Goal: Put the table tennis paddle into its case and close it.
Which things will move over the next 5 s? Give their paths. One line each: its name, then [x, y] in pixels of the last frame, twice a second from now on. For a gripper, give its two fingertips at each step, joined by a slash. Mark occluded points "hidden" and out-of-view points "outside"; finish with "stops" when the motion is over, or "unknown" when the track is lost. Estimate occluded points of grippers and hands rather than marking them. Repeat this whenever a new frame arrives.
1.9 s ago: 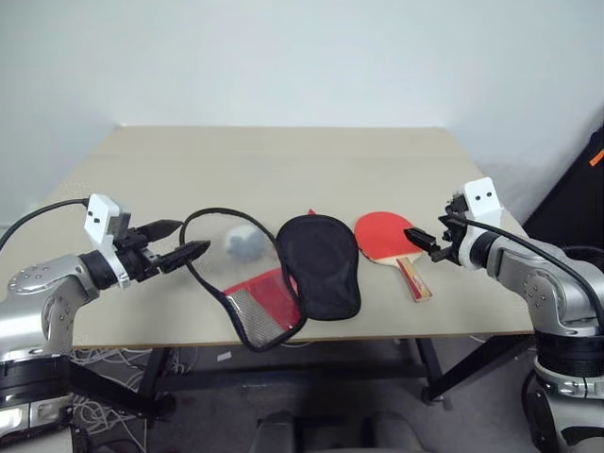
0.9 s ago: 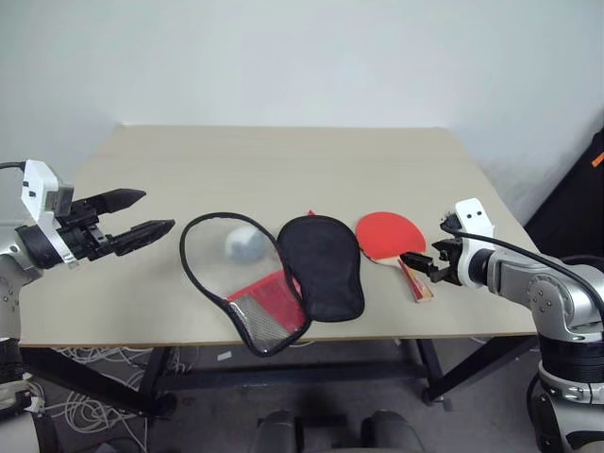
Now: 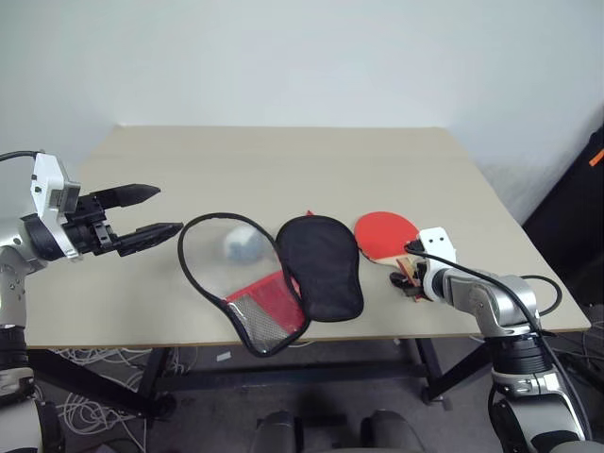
red table tennis paddle: [392, 247] [394, 246] [355, 216] [317, 251] [316, 247] [317, 250] [318, 252] [316, 252] stops
left gripper: [160, 190]/[183, 226] [161, 192]/[184, 226] [166, 191]/[189, 225] [171, 195]/[193, 229] [172, 195]/[195, 229] [176, 195]/[200, 229] [179, 197]/[202, 230] [179, 197]/[202, 230] [178, 196]/[202, 229] [179, 195]/[203, 228] [172, 199]/[196, 231]
right gripper: [390, 276]/[417, 265] [399, 271]/[413, 264] [361, 244]/[376, 240] [329, 276]/[343, 269] [326, 267]/[340, 261] [330, 257]/[351, 251] [351, 243]/[377, 235] [348, 264]/[369, 249] [346, 280]/[361, 260] [328, 280]/[343, 259] [336, 273]/[352, 252]

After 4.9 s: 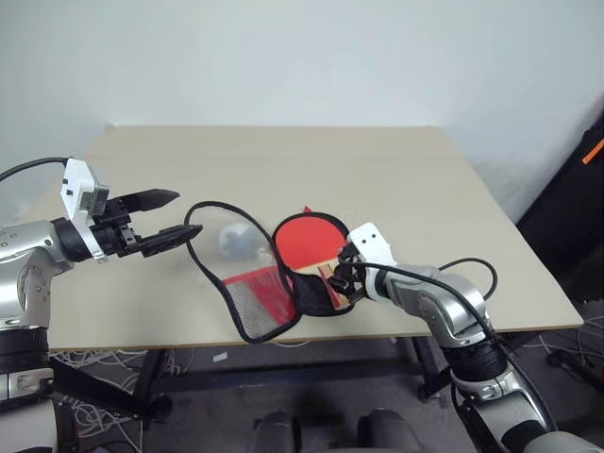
red and black paddle case: [272, 267] [270, 268] [272, 267] [295, 260] [317, 256] [318, 261] [318, 262] [318, 262] [321, 263] [324, 264] [325, 265]
left gripper: [179, 194]/[203, 227] [145, 217]/[169, 244] [157, 238]/[172, 251] [234, 240]/[241, 247] [299, 245]/[306, 251] [293, 272]/[300, 277] [293, 286]/[300, 289] [298, 291]/[305, 294] [306, 285]/[312, 288] [316, 280]/[321, 283] [315, 291]/[319, 295]
right gripper: [327, 279]/[342, 259] [371, 247]/[395, 225] [390, 235]/[417, 211] [400, 228]/[429, 204] [407, 221]/[438, 196] [400, 222]/[430, 198] [396, 223]/[425, 200] [392, 224]/[422, 202] [386, 226]/[416, 205] [380, 227]/[411, 207] [376, 227]/[408, 207]

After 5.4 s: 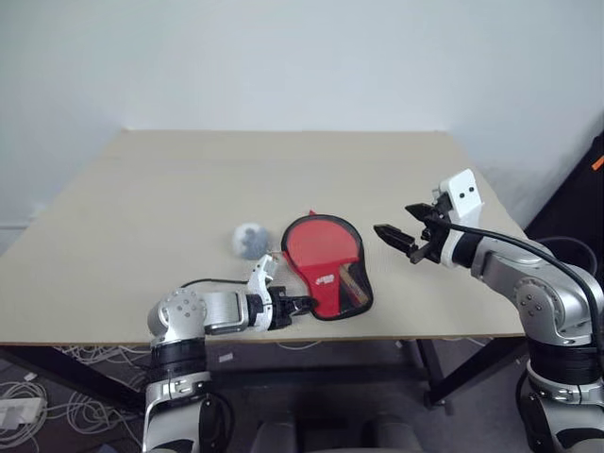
red table tennis paddle: [326, 255] [332, 267] [341, 281] [347, 293] [341, 297] stops
red and black paddle case: [327, 265] [333, 277] [343, 290] [348, 303] [339, 309] [339, 306] [337, 310] stops
blue and white plush zipper charm: [251, 241] [260, 244] [271, 248] [279, 251] [279, 252] [279, 252] [279, 252] [279, 252] [283, 254] [286, 254] [287, 251]
left gripper: [314, 300]/[318, 304] [320, 313]/[323, 317] [328, 329]/[331, 333] [331, 343]/[335, 348] [319, 349]/[322, 355] [316, 324]/[321, 329] [288, 266]/[299, 273] [258, 216]/[280, 225] [272, 234]/[291, 241] [280, 245]/[296, 249] [279, 243]/[294, 245]
right gripper: [374, 226]/[405, 208] [369, 227]/[400, 208] [365, 227]/[396, 208] [361, 228]/[392, 208] [358, 230]/[388, 210] [356, 232]/[385, 212] [350, 231]/[374, 215] [335, 232]/[343, 229] [327, 258]/[334, 255] [321, 274]/[328, 270] [321, 275]/[327, 271]

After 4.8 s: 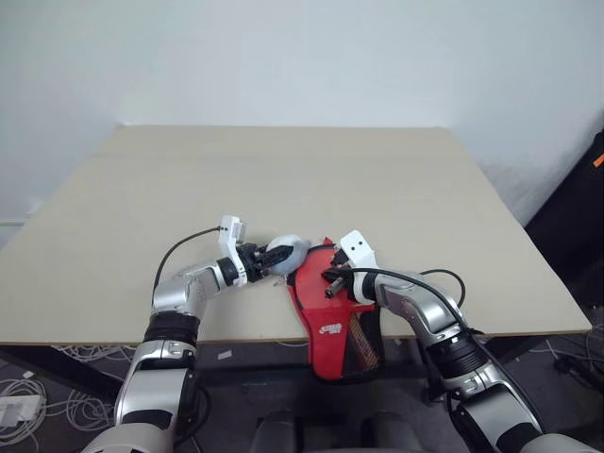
blue and white plush zipper charm: [287, 254] [288, 246] [281, 238] [276, 234] [287, 218] [309, 205] [339, 213] [343, 242] [332, 246] stops
left gripper: [278, 245]/[294, 248] [279, 240]/[293, 241] [274, 230]/[286, 233] [269, 224]/[281, 228] [281, 210]/[293, 212] [304, 198]/[313, 200] [335, 205]/[345, 210] [341, 230]/[341, 245] [322, 236]/[323, 257] [301, 235]/[309, 258] [324, 269]/[328, 277]
right gripper: [321, 275]/[327, 271] [321, 275]/[327, 271] [319, 276]/[325, 272] [318, 276]/[325, 272] [317, 277]/[324, 273] [316, 277]/[323, 273] [316, 278]/[323, 274] [315, 279]/[321, 275] [320, 281]/[327, 275] [339, 284]/[348, 274] [337, 253]/[358, 233]

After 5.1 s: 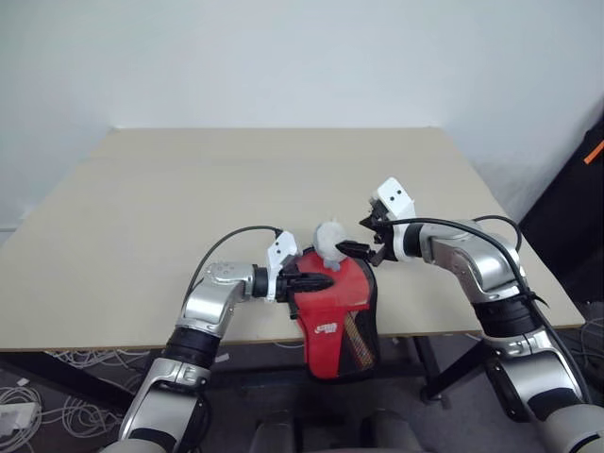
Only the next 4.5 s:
blue and white plush zipper charm: [331, 243] [335, 243] [334, 238] [347, 234] [376, 233] [390, 281] [404, 329] [408, 367] [393, 381] [368, 409]
left gripper: [330, 277]/[334, 282] [333, 285]/[337, 290] [331, 283]/[335, 287] [331, 281]/[334, 286] [331, 280]/[335, 284] [333, 280]/[337, 284] [334, 280]/[338, 283] [334, 278]/[338, 282] [329, 274]/[333, 280] [293, 265]/[302, 281]
right gripper: [335, 245]/[360, 223] [323, 251]/[342, 229] [330, 240]/[341, 227] [348, 236]/[353, 223] [378, 236]/[384, 224] [394, 285]/[398, 270] [409, 333]/[412, 316] [417, 374]/[414, 347] [409, 377]/[400, 333] [397, 296]/[404, 252]

